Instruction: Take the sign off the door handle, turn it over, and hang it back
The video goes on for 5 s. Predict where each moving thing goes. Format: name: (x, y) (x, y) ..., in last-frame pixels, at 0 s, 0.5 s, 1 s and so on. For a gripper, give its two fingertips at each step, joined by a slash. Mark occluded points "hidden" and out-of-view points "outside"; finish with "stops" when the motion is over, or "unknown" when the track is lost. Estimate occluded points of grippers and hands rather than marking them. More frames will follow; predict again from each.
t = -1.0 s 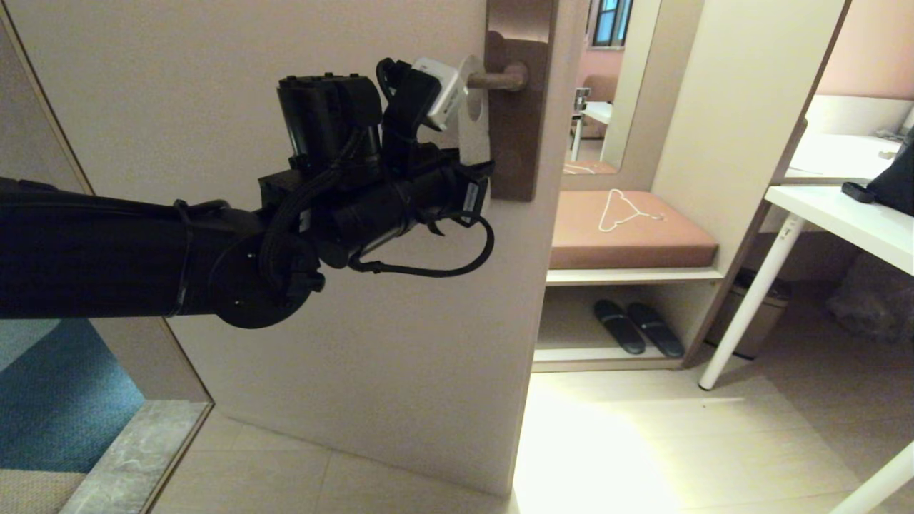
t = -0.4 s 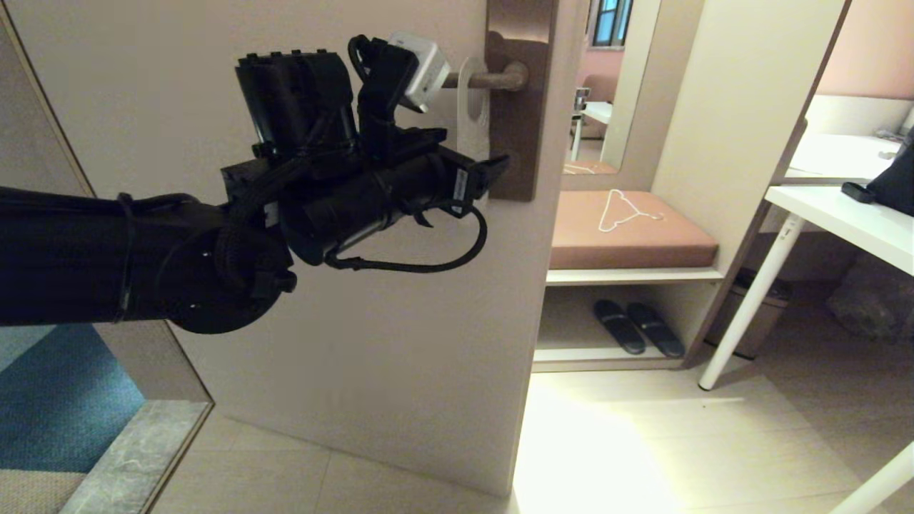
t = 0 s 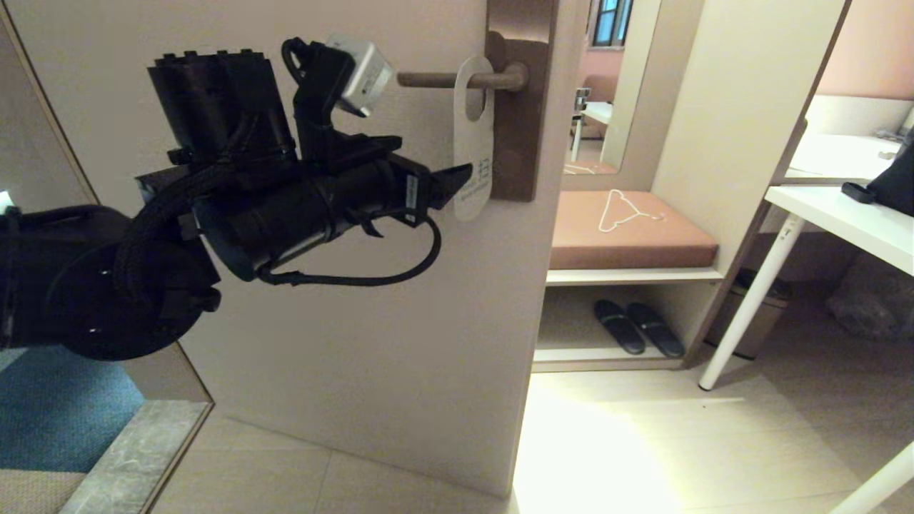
blue and white door hanger sign: (473, 137) (472, 138) (473, 138) (474, 138) (473, 138) (475, 138) (484, 138) (497, 137) (503, 136) stops
robot's left gripper: (401, 143)/(471, 171) (374, 159)/(449, 185) (376, 161)/(451, 188) (394, 170)/(439, 187) (413, 178)/(414, 178) (422, 137)/(424, 138) (471, 137)/(473, 138) (530, 105)/(531, 106) (538, 130)/(540, 130) (532, 134)/(533, 135) (493, 184)/(494, 185)

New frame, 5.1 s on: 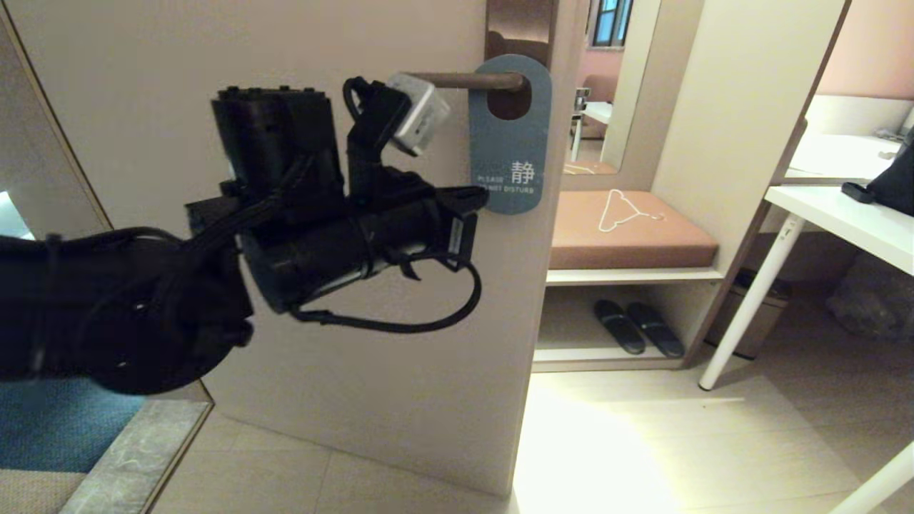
robot's left gripper: (482, 197)/(484, 197) (337, 296)/(339, 297) (171, 358)/(174, 359) (79, 445)/(81, 445) (47, 508)/(50, 508) outside outside stops

